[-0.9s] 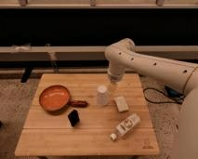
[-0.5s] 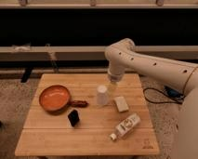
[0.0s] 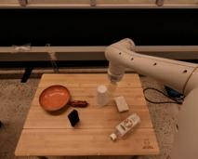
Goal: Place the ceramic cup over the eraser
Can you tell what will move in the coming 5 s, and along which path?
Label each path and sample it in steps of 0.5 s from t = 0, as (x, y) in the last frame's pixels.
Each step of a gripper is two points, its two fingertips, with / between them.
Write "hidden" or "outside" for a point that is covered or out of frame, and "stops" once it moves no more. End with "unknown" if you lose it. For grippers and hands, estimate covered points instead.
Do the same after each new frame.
robot's right gripper: (109, 96)/(113, 78) (109, 96)/(113, 78) (109, 96)/(113, 78) (109, 95)/(113, 78) (96, 93)/(99, 78) (95, 95)/(96, 81) (99, 96)/(100, 81) (101, 98)/(102, 84) (100, 100)/(101, 85) (99, 100)/(100, 87) (100, 96)/(100, 92)

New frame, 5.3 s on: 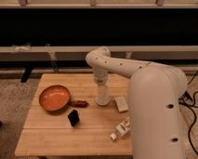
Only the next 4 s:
white ceramic cup: (102, 95) (96, 97) (89, 99) (82, 102) (77, 108) (73, 112) (72, 114) (73, 116) (74, 119)
robot's right gripper: (101, 93)/(101, 92) (100, 86)/(100, 85) (91, 89)/(91, 88) (81, 100)/(80, 98) (76, 105)/(75, 104) (72, 109)/(71, 107) (69, 111)/(68, 109) (74, 119)/(65, 108) (77, 124)/(63, 108)

